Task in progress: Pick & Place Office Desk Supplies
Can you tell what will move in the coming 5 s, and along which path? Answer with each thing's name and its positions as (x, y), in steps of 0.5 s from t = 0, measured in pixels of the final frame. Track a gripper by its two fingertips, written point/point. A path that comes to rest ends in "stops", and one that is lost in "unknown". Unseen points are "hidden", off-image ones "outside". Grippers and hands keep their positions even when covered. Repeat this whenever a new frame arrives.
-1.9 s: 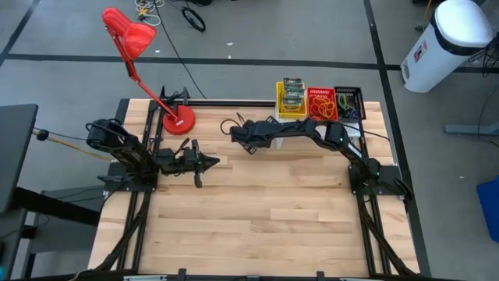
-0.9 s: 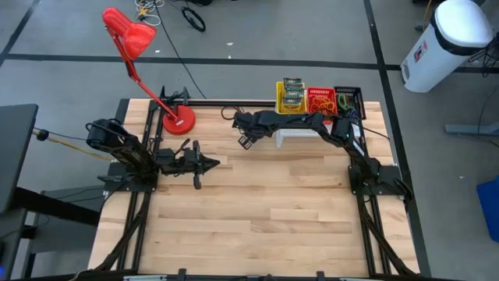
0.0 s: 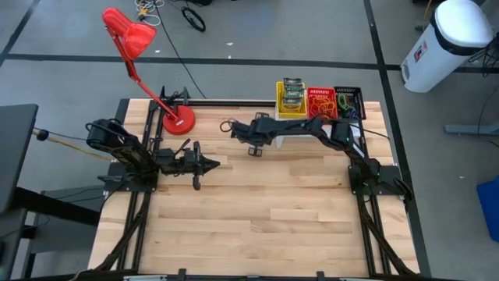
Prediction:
robot's right gripper: (257, 137)/(259, 131) (258, 136)/(256, 129) (260, 137)/(257, 131) (258, 135)/(258, 134) (256, 137)/(256, 137) (252, 138)/(251, 136) (259, 139)/(256, 131) (259, 138)/(257, 134) (252, 141)/(252, 141) (264, 141)/(264, 141) (325, 109)/(325, 109)

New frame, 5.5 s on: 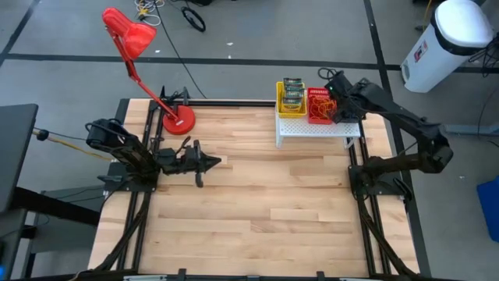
robot's left gripper: (222, 160)/(222, 161) (217, 153)/(217, 153) (209, 147)/(209, 147) (200, 143)/(200, 143) (193, 143)/(193, 143) (195, 150)/(195, 150) (194, 143)/(194, 144) stops
robot's right gripper: (347, 101)/(347, 100) (347, 100)/(354, 94) (325, 103)/(326, 102) (296, 133)/(296, 132) (310, 142)/(310, 142) (313, 150)/(313, 149) (314, 146)/(314, 146) (316, 139)/(317, 138) stops

